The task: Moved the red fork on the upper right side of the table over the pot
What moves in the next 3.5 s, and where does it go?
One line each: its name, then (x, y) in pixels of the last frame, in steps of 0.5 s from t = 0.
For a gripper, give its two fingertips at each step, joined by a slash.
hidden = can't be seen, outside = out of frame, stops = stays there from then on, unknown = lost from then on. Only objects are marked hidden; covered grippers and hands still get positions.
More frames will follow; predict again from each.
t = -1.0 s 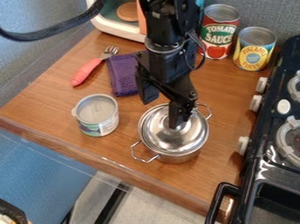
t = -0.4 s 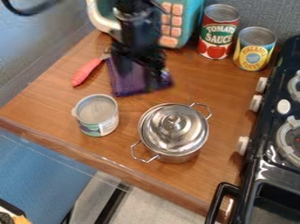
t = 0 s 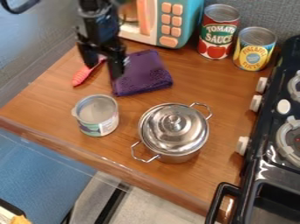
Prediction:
red-handled fork: (94, 66) (94, 66) (98, 64) (108, 58) (119, 52) (135, 51) (174, 69) (205, 84)
black robot gripper: (91, 66)/(116, 78) (75, 72)/(97, 84) (76, 66)/(99, 78) (89, 61)/(110, 71) (102, 55)/(121, 64) (120, 55)/(137, 63) (160, 75)/(176, 84) (192, 92)/(206, 101)

